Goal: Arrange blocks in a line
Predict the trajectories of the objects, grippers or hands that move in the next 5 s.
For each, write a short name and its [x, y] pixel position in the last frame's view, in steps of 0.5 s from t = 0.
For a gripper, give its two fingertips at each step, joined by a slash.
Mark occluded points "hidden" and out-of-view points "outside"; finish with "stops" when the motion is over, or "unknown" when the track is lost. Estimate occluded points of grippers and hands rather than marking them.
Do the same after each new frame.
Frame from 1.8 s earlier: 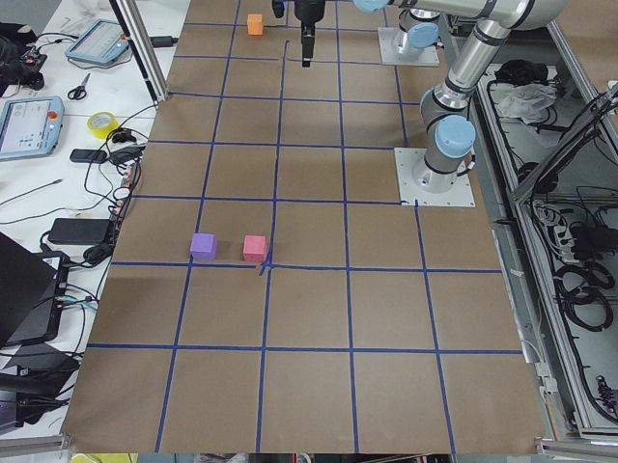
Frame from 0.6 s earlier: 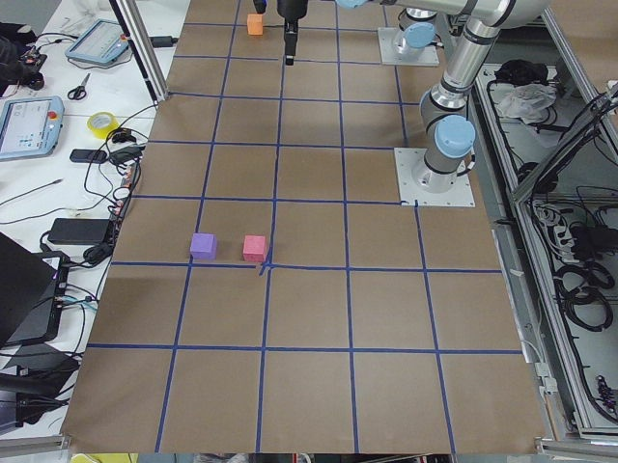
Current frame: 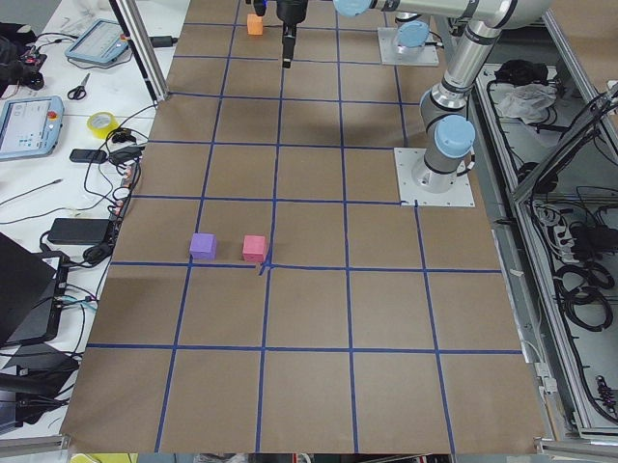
orange block: [255, 24] [255, 24] [255, 24] [250, 26] [249, 45] [248, 72] [249, 88] [250, 93] stops
robot's right gripper: [250, 4]/outside [248, 23]/[251, 12] [252, 31]/[254, 21] [251, 28]/[251, 21] [242, 45]/[244, 38] [248, 78]/[250, 71] [245, 95]/[248, 87] [247, 98]/[249, 90] [249, 101]/[250, 93] [248, 102]/[250, 92] [245, 93]/[249, 80]

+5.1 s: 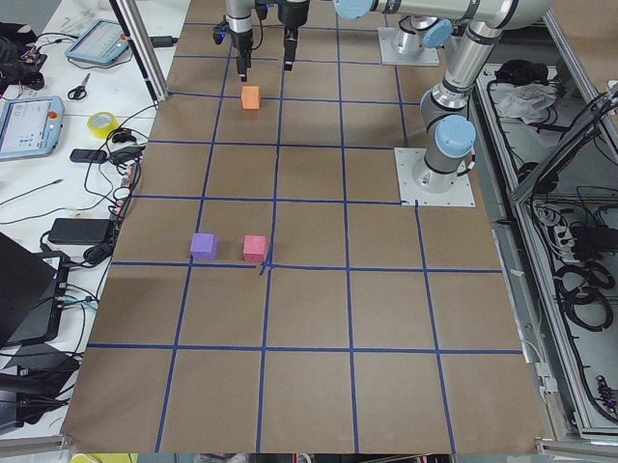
orange block: [251, 97] [251, 97] [251, 97] [251, 97] [251, 97] [251, 97] [250, 97] [249, 96] [246, 106] [238, 143] [230, 179]
robot's left gripper: [287, 71]/[288, 51] [277, 80]/[278, 61] [258, 85]/[261, 68] [246, 93]/[248, 77] [249, 101]/[249, 84] [249, 106]/[250, 90] [251, 108]/[251, 92] [253, 103]/[253, 94] [249, 105]/[248, 96] [243, 131]/[240, 121] [232, 185]/[234, 172]
robot's right gripper: [245, 86]/[249, 73] [249, 24]/[253, 13] outside outside stops

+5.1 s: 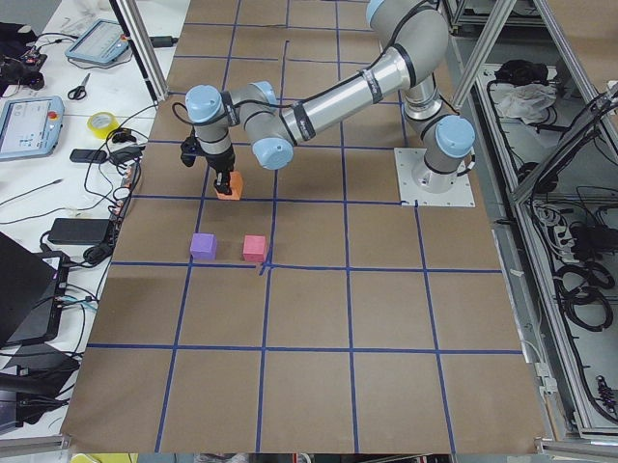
orange block: [229, 186] [227, 210] [225, 232] [226, 235] [226, 239] [227, 240] [228, 244] stops
robot's left gripper: [229, 192]/[232, 179] [220, 226]/[223, 213] [223, 241]/[225, 227] [224, 246]/[226, 232] [224, 247]/[226, 232] [225, 249]/[227, 234] [226, 252]/[228, 237] [227, 254]/[229, 240] stops

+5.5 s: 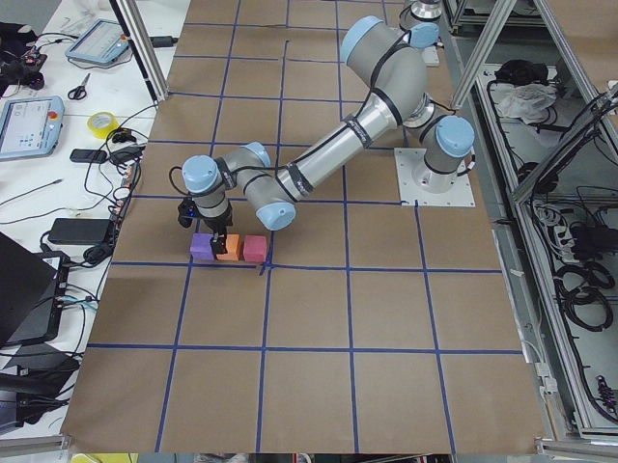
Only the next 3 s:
robot's left gripper: [224, 251]/[229, 226] [247, 207]/[251, 181] [270, 132]/[271, 110] [277, 72]/[279, 53] [288, 51]/[292, 30] [293, 55]/[296, 36] [293, 56]/[296, 38]

